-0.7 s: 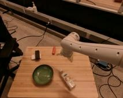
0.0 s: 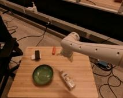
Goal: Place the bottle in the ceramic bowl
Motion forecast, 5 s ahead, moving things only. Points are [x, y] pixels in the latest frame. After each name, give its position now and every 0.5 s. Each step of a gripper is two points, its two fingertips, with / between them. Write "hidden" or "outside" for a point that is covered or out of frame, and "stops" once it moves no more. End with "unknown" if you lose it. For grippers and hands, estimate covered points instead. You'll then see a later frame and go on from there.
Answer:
clear plastic bottle with white label: [68, 80] [68, 80] [68, 80] [68, 80] [68, 80] [68, 80] [68, 80] [68, 80] [67, 80] [65, 81] [63, 76]
robot's right gripper: [60, 55]/[72, 61] [60, 55]/[72, 61] [60, 55]/[72, 61] [59, 58]/[72, 64] [59, 64]/[72, 69] [58, 69]/[72, 73] [59, 69]/[72, 74] [61, 72]/[74, 75] [59, 74]/[71, 77] [61, 76]/[67, 78] [64, 73]/[65, 73]

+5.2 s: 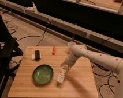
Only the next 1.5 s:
clear plastic bottle with white label: [63, 73] [60, 62] [52, 63] [48, 63]
robot's right gripper: [65, 69]/[65, 69] [64, 58]/[65, 58] [54, 54]/[59, 61] [47, 55]/[54, 63]

